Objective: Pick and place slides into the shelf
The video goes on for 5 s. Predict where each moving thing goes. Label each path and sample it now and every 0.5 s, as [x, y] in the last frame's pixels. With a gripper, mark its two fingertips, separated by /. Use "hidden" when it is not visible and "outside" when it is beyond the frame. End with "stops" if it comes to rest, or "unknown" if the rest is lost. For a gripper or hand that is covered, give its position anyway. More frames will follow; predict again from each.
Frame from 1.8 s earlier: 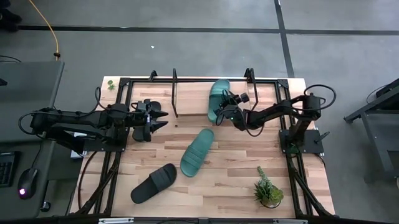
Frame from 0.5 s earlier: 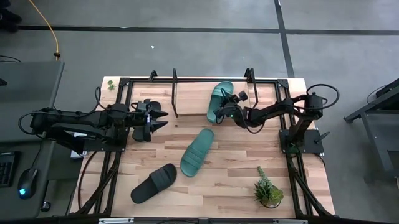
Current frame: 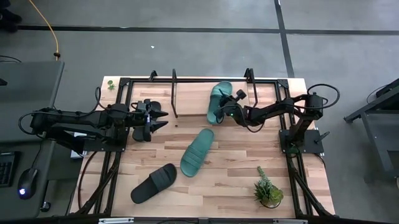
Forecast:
robot's right gripper: [222, 96]/[222, 96] [219, 95]/[219, 95] [219, 94]/[219, 94] [220, 93]/[220, 93] [221, 94]/[222, 92] [219, 98]/[222, 93] [219, 99]/[222, 95] [211, 119]/[213, 114] [207, 139]/[208, 135] [208, 151]/[208, 146] [205, 157]/[205, 152]

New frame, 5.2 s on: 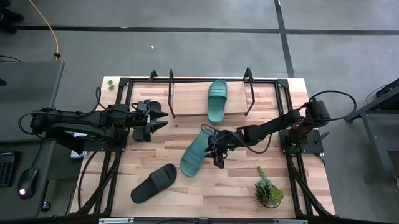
teal slide: [196, 153] [196, 153] [196, 153] [196, 153] [195, 154] [196, 154] [196, 154] [200, 148] [204, 139] [205, 135] [204, 133]
robot's right gripper: [205, 156]/[205, 152] [205, 157]/[205, 152] [203, 157]/[204, 153] [202, 160]/[201, 155] [200, 164]/[200, 159] [198, 162]/[197, 160] [198, 161]/[198, 161] [197, 156]/[197, 156] [198, 148]/[198, 148] [196, 138]/[196, 138] [193, 139]/[193, 139]

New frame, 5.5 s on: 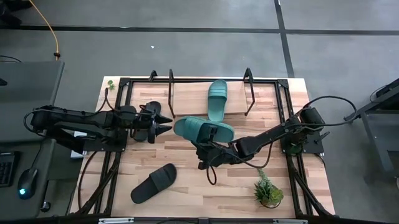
teal slide: [203, 130] [202, 129] [202, 130] [202, 131] [202, 132] [202, 133] [202, 133] [196, 140] [192, 144] stops
robot's left gripper: [173, 122]/[173, 128] [180, 125]/[180, 131] [180, 124]/[180, 130] [180, 126]/[180, 128] stops
robot's right gripper: [192, 140]/[192, 140] [191, 140]/[191, 140] [191, 141]/[191, 141] [191, 141]/[191, 141] [191, 142]/[191, 141] [191, 144]/[192, 140] [195, 145]/[196, 140] [203, 151]/[202, 146] [203, 154]/[202, 145] [201, 155]/[200, 147] [195, 154]/[193, 148]

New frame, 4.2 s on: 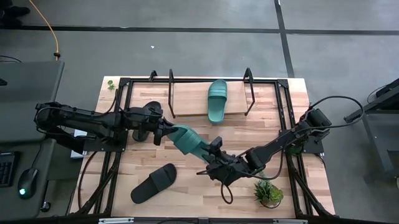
teal slide: [191, 144] [191, 144] [191, 144] [191, 144] [191, 144] [191, 144] [192, 143] [196, 141] [201, 138] [207, 133] [219, 117]
robot's left gripper: [179, 128]/[179, 130] [179, 128]/[179, 129] [179, 129]/[179, 130] [179, 129]/[179, 130] [179, 129]/[179, 130] [179, 129]/[179, 130] [179, 126]/[179, 127] [179, 125]/[179, 127] [179, 119]/[179, 125] stops
robot's right gripper: [202, 155]/[201, 147] [198, 155]/[196, 148] [194, 152]/[192, 146] [192, 146]/[191, 142] [191, 146]/[191, 145] [191, 146]/[191, 146] [191, 145]/[191, 145] [194, 144]/[194, 144] [199, 140]/[199, 140] [211, 127]/[211, 127] [222, 112]/[222, 112]

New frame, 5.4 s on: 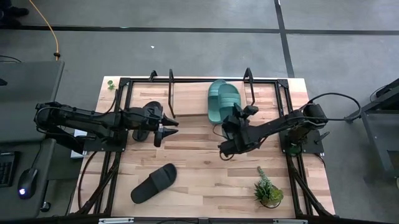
teal slide: [231, 107] [237, 105] [237, 102] [235, 97] [236, 97] stops
robot's right gripper: [234, 103]/[234, 103] [243, 99]/[243, 99] [244, 96]/[244, 96] [239, 91]/[239, 91] [242, 87]/[242, 87] [240, 89]/[240, 89] [240, 89]/[240, 89] [243, 87]/[243, 87] [241, 89]/[242, 88] [238, 91]/[243, 86] [224, 100]/[229, 94]

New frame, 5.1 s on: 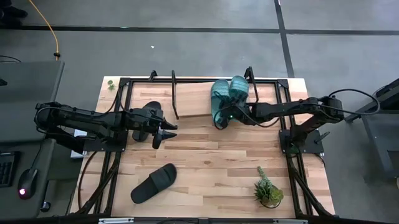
robot's left gripper: [177, 130]/[177, 136] [177, 133]/[176, 138] [175, 140]/[173, 146] [173, 139]/[172, 146] [161, 126]/[162, 133] [156, 121]/[158, 128] [150, 116]/[155, 121] [145, 120]/[150, 122] [151, 121]/[156, 124] stops
robot's right gripper: [219, 108]/[224, 102] [212, 130]/[215, 124] [207, 140]/[208, 133] stops

